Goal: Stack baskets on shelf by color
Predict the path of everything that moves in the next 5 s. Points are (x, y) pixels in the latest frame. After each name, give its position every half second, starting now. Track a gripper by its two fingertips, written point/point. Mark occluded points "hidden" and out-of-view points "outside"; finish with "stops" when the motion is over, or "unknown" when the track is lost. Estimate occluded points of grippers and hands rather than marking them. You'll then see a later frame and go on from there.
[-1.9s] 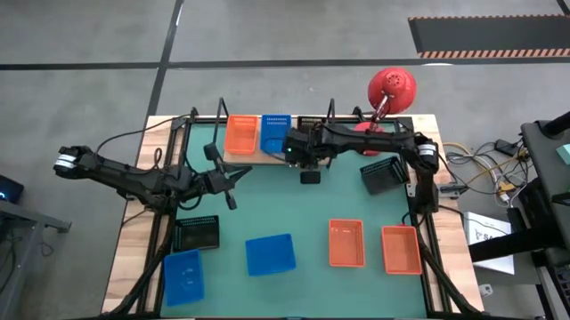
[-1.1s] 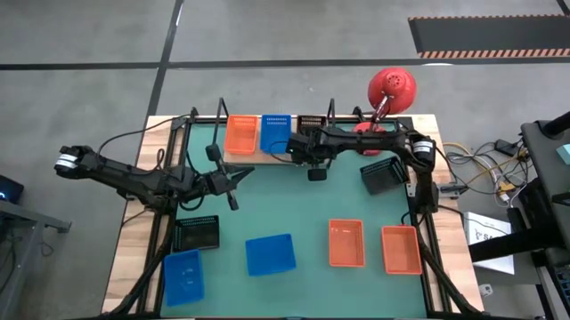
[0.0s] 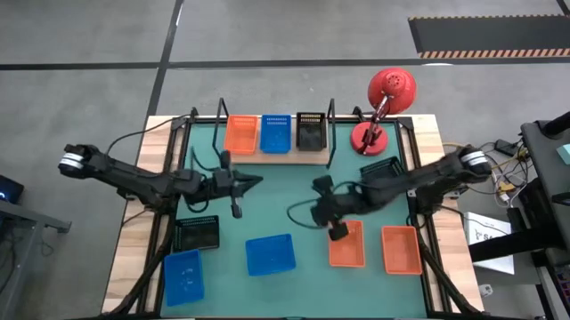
black plastic basket: (196, 234) (196, 234) (196, 234) (196, 234) (196, 234) (203, 232) (214, 228) (229, 224) (267, 210) (295, 174) (301, 141)
robot's left gripper: (263, 178)/(263, 178) (268, 210)/(268, 210) (224, 229)/(224, 229) (212, 234)/(220, 237) (213, 232)/(221, 235) (218, 233)/(218, 233) (226, 236)/(226, 236) (244, 243)/(244, 243) (276, 241)/(276, 241) (294, 197)/(294, 197) (292, 151)/(292, 151)
robot's right gripper: (312, 209)/(312, 209) (319, 213)/(319, 213) (329, 208)/(329, 208) (332, 208)/(332, 208) (332, 207)/(332, 207) (335, 207)/(335, 207) (342, 203)/(342, 203) (346, 192)/(346, 192) (355, 189)/(355, 189) (359, 189)/(359, 189) (360, 189)/(360, 189)

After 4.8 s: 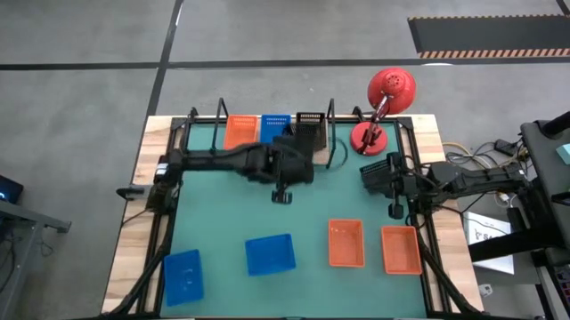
black plastic basket: (300, 145) (303, 136) (307, 128) (309, 121) (310, 124) (310, 127) stops
robot's left gripper: (292, 167)/(292, 167) (301, 141)/(301, 141) (306, 136)/(306, 136) (309, 140)/(309, 140) (308, 142)/(308, 142) (311, 138)/(311, 140) (310, 137)/(311, 142) (316, 146)/(316, 151) (310, 199)/(309, 205) (285, 230)/(285, 237) (272, 259)/(272, 265)

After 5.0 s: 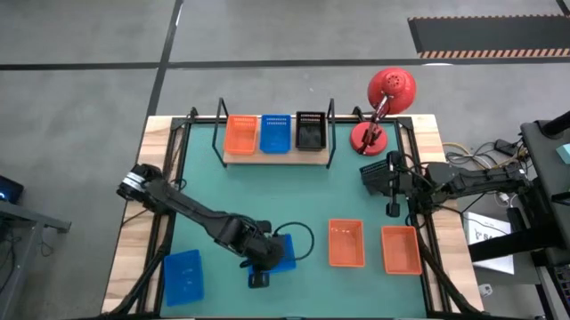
blue plastic basket: (271, 254) (265, 250) (259, 241) (256, 232) (256, 231) (256, 231) (257, 231) (257, 230) (258, 228) (267, 210) (279, 178)
robot's left gripper: (272, 259)/(272, 265) (255, 249)/(256, 255) (248, 209)/(250, 214) (254, 233)/(257, 237) (273, 255)/(277, 258) (273, 252)/(275, 254) (271, 241)/(277, 247) (272, 241)/(278, 248) (273, 243)/(273, 244) (269, 234)/(269, 234) (279, 203)/(279, 203)

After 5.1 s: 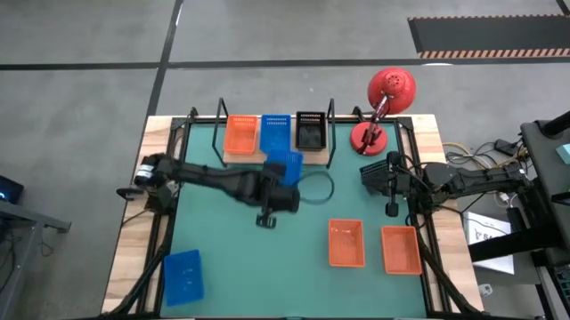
blue plastic basket: (281, 172) (281, 147) (281, 125) (277, 124) (275, 126) (275, 126) (275, 126) (276, 130) stops
robot's left gripper: (279, 194)/(279, 194) (283, 151)/(283, 151) (279, 141)/(279, 141) (277, 139)/(277, 139) (276, 141)/(276, 141) (276, 141)/(276, 141) (276, 141)/(276, 141) (276, 139)/(276, 144) (282, 144)/(282, 149) (301, 199)/(301, 205) (299, 209)/(299, 215)

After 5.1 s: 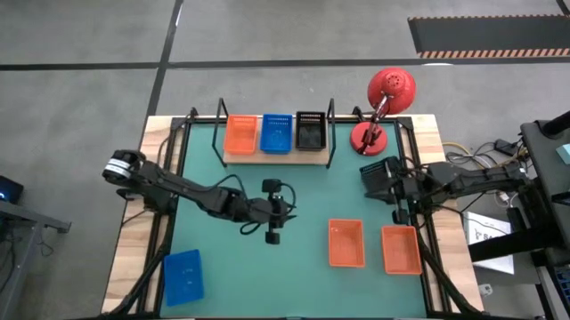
orange plastic basket: (346, 243) (346, 243) (346, 243) (346, 243) (346, 241) (346, 233) (346, 233) (346, 233) (346, 233) (346, 233) (333, 229)
robot's left gripper: (296, 208)/(296, 214) (284, 194)/(284, 200) (275, 192)/(276, 198) (275, 191)/(276, 197) (275, 193)/(276, 200) (275, 202)/(275, 209) (273, 211)/(273, 218) (266, 207)/(266, 214) (264, 207)/(264, 214) (264, 207)/(264, 214) (250, 180)/(253, 187)
robot's right gripper: (358, 198)/(358, 198) (350, 214)/(350, 214) (339, 232)/(339, 232) (344, 263)/(344, 263) (350, 281)/(350, 271) (345, 271)/(344, 265) (326, 270)/(326, 270) (316, 267)/(316, 267) (345, 268)/(343, 258) (346, 261)/(345, 253) (333, 253)/(333, 253)

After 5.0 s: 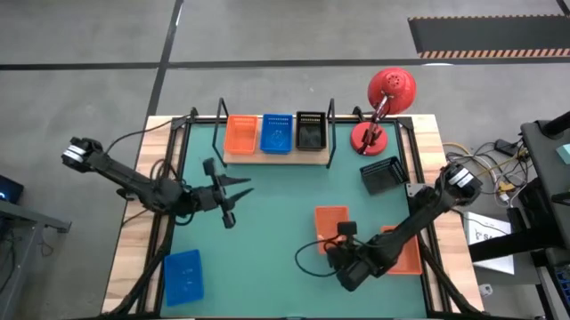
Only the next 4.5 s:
orange plastic basket: (333, 229) (307, 199) (281, 169) (276, 163) (268, 155) (250, 134) (241, 129) (242, 128) (244, 131) (240, 129)
robot's left gripper: (250, 180)/(253, 187) (232, 171)/(234, 178) (227, 169)/(230, 176) stops
robot's right gripper: (333, 253)/(333, 253) (299, 218)/(299, 218) (274, 190)/(274, 190) (269, 180)/(269, 180) (260, 179)/(260, 179) (244, 154)/(244, 154) (236, 145)/(236, 145) (237, 143)/(237, 143) (238, 142)/(239, 136) (243, 140)/(244, 133)

